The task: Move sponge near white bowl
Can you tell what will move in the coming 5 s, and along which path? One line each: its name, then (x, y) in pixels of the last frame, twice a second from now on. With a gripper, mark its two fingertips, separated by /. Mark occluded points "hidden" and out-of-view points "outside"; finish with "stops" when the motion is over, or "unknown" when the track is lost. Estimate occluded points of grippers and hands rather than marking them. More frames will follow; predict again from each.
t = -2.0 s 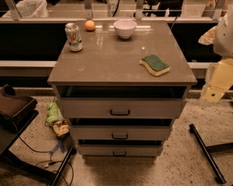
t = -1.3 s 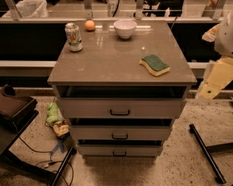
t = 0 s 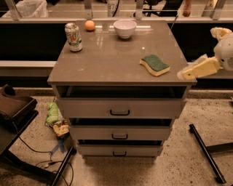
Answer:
green and yellow sponge: (155, 65) (155, 65) (155, 65) (155, 65) (155, 65) (155, 65) (155, 65) (155, 64) (155, 61) (154, 61) (158, 50)
robot gripper with yellow fingers: (179, 76)/(212, 31) (178, 72)/(213, 28) (173, 68)/(207, 29) (162, 65)/(191, 36) (159, 65)/(186, 41) (155, 68)/(181, 47) (151, 72)/(176, 52) (151, 70)/(164, 58) (152, 68)/(162, 59) (152, 67)/(161, 59) (155, 56)/(165, 47)

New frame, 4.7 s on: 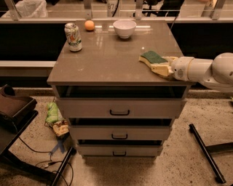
green and yellow sponge: (154, 61) (159, 44) (166, 26) (171, 14) (170, 14) (165, 14) (164, 18) (163, 25) (159, 29) (156, 34) (155, 36)
robot gripper with yellow fingers: (152, 67)/(161, 59) (157, 50)/(168, 41) (164, 32)/(175, 23) (168, 20)/(179, 10) (167, 20)/(178, 10) (161, 18)/(171, 10) (160, 22)/(169, 15) (158, 28)/(167, 21) (154, 33)/(164, 26) (151, 37)/(161, 31) (146, 39)/(162, 31)

